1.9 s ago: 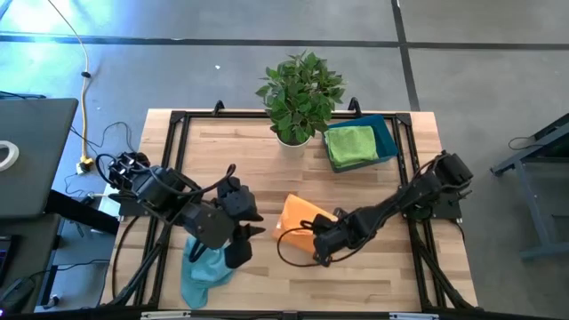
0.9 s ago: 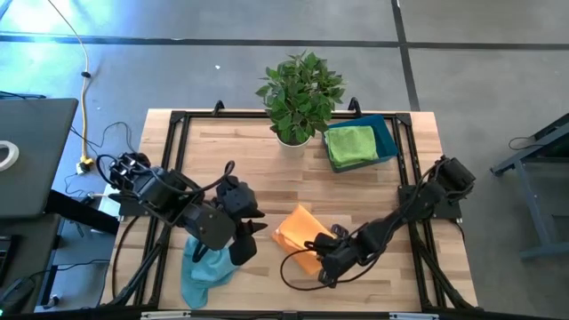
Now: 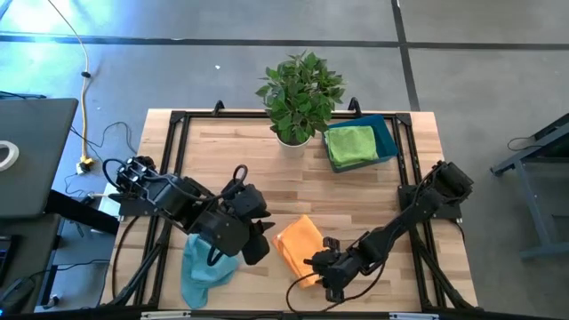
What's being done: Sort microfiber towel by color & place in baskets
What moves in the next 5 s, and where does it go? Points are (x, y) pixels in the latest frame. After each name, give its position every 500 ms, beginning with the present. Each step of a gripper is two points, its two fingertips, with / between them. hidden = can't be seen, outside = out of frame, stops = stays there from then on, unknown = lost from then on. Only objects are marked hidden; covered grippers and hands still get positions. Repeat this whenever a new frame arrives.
orange microfiber towel: (301, 249) (301, 249) (301, 248) (299, 247) (297, 241) (294, 217) (304, 190) (313, 164) (325, 143) (333, 136) (335, 134)
robot's left gripper: (270, 215)/(274, 224) (270, 216)/(273, 224) (270, 220)/(273, 228) (269, 223)/(273, 230) (283, 235)/(286, 244) (283, 235)/(285, 245) (252, 217)/(250, 228) (233, 204)/(231, 216) (234, 189)/(233, 200) stops
robot's right gripper: (317, 283)/(317, 271) (319, 286)/(316, 273) (323, 284)/(319, 272) (315, 276)/(314, 269) (314, 270)/(314, 269) (301, 227)/(301, 227) (310, 176)/(310, 176) (322, 149)/(322, 149) (344, 131)/(344, 131) (356, 124)/(356, 124) (357, 121)/(357, 121)

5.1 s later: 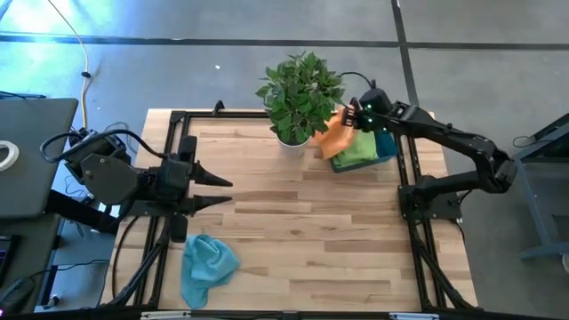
orange microfiber towel: (335, 133) (337, 133) (341, 127) (343, 122) (341, 119) (336, 119) (340, 133) (354, 134) (357, 137) (359, 140) (360, 141)
robot's left gripper: (234, 186)/(233, 197) (232, 184)/(231, 195) (232, 184)/(231, 195) (232, 183)/(231, 195) (232, 183)/(231, 195) (231, 183)/(231, 195) (231, 183)/(231, 195) (231, 183)/(231, 195) (232, 178)/(232, 190) (236, 202)/(237, 211) (224, 233)/(227, 240)
robot's right gripper: (353, 122)/(353, 122) (355, 124)/(355, 124) (356, 116)/(356, 116) (352, 109)/(352, 109) (343, 103)/(343, 103) (337, 105)/(338, 105) (350, 120)/(350, 120) (373, 124)/(373, 124) (369, 124)/(378, 122) (348, 153)/(355, 150) (333, 188)/(338, 182)

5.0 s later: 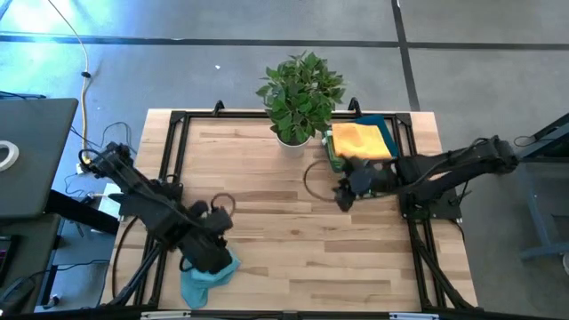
light blue microfiber towel: (207, 268) (207, 268) (207, 268) (210, 267) (217, 265) (264, 259) (301, 229) (301, 228) (305, 229) stops
robot's left gripper: (224, 233)/(227, 240) (218, 264)/(222, 271) (223, 263)/(228, 268) (233, 251)/(236, 257) (240, 250)/(240, 251) (292, 243)/(292, 243) (317, 204)/(318, 206) (313, 209)/(314, 218) (289, 215)/(284, 224) (288, 210)/(287, 214) (292, 226)/(292, 227)
robot's right gripper: (333, 188)/(338, 182) (328, 225)/(331, 217) (330, 238)/(333, 229) (329, 238)/(332, 229) (328, 236)/(331, 227) (325, 230)/(329, 221) (323, 225)/(328, 217) (320, 227)/(325, 218) (310, 237)/(314, 229) (307, 239)/(311, 230) (305, 240)/(308, 231)

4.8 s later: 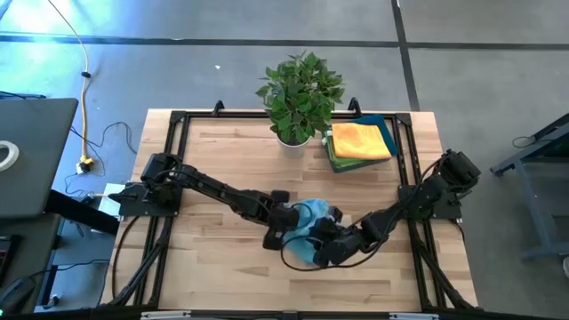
light blue microfiber towel: (307, 229) (309, 230) (310, 230) (310, 231) (310, 231) (310, 231) (310, 231) (310, 237) (311, 245) (313, 249) (320, 246)
robot's left gripper: (286, 223)/(286, 223) (303, 228)/(303, 228) (299, 228)/(299, 228) (294, 225)/(294, 225) (294, 217)/(294, 217) (294, 214)/(294, 214) (289, 215)/(289, 216) (294, 227)/(294, 231) (312, 240)/(312, 248) (313, 237)/(312, 245) (305, 259)/(303, 264)
robot's right gripper: (306, 240)/(310, 230) (304, 238)/(306, 228) (307, 231)/(311, 222) (325, 225)/(328, 217) (325, 228)/(329, 220) (326, 233)/(330, 228) (332, 233)/(332, 233) (333, 234)/(333, 234) (336, 238)/(336, 238) (333, 238)/(333, 238) (341, 222)/(341, 222)

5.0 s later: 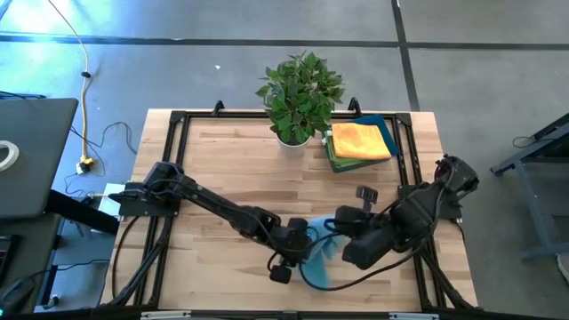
light blue microfiber towel: (320, 246) (331, 239) (329, 235) (329, 231) (329, 226) (328, 223) (317, 225) (294, 226) (277, 220) (271, 217) (270, 220)
robot's left gripper: (305, 259)/(303, 264) (309, 259)/(308, 263) (311, 254)/(311, 256) (310, 255)/(310, 257) (314, 258)/(314, 260) (311, 258)/(311, 260) (289, 256)/(289, 256) (245, 230)/(245, 230) (232, 194)/(232, 194) (224, 191)/(224, 191) (218, 205)/(218, 205)
robot's right gripper: (341, 222)/(341, 222) (337, 216)/(337, 216) (337, 214)/(337, 214) (337, 210)/(337, 210) (336, 202)/(336, 202) (335, 200)/(335, 200) (335, 203)/(335, 203) (330, 214)/(330, 214) (319, 204)/(319, 204) (317, 236)/(317, 236) (323, 224)/(323, 224)

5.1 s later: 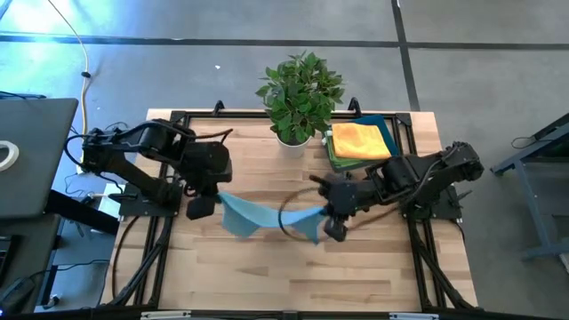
light blue microfiber towel: (270, 219) (287, 213) (289, 187) (295, 181) (287, 185) (281, 188) (281, 189) (287, 180) (286, 173) (287, 196) (285, 216)
robot's left gripper: (219, 203)/(219, 203) (228, 201)/(228, 201) (239, 178)/(239, 178) (247, 175)/(247, 175) (243, 173)/(243, 173) (229, 188)/(229, 188) (223, 185)/(223, 185) (231, 154)/(231, 154) (235, 160)/(235, 160) (223, 214)/(223, 214) (229, 251)/(229, 251)
robot's right gripper: (322, 215)/(322, 215) (338, 188)/(338, 188) (338, 168)/(338, 168) (337, 158)/(337, 158) (335, 168)/(335, 168) (331, 175)/(331, 175) (330, 179)/(330, 179) (333, 158)/(333, 158) (333, 160)/(333, 160) (329, 218)/(329, 218) (332, 241)/(332, 241)

